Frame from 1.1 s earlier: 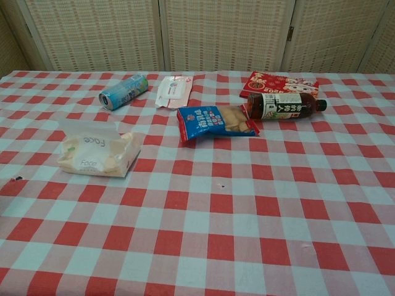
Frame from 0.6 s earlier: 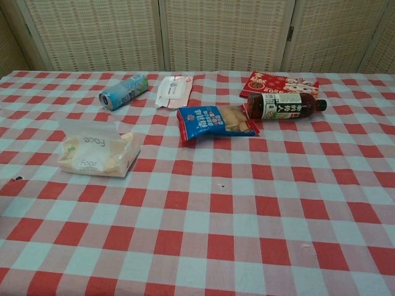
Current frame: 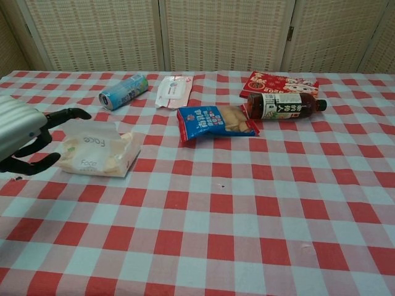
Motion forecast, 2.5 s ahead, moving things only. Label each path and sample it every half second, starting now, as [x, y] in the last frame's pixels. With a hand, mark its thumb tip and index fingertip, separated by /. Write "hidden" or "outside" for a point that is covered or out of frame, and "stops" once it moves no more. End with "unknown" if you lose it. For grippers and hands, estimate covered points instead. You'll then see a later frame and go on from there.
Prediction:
white tissue sheet: [90, 131] [91, 130] [93, 128] [92, 127] [78, 111] [15, 136]
left robot hand: [59, 156]/[90, 117] [94, 146]/[120, 113] [93, 131]/[112, 108] [83, 115]/[92, 111] [61, 72]/[70, 73] outside

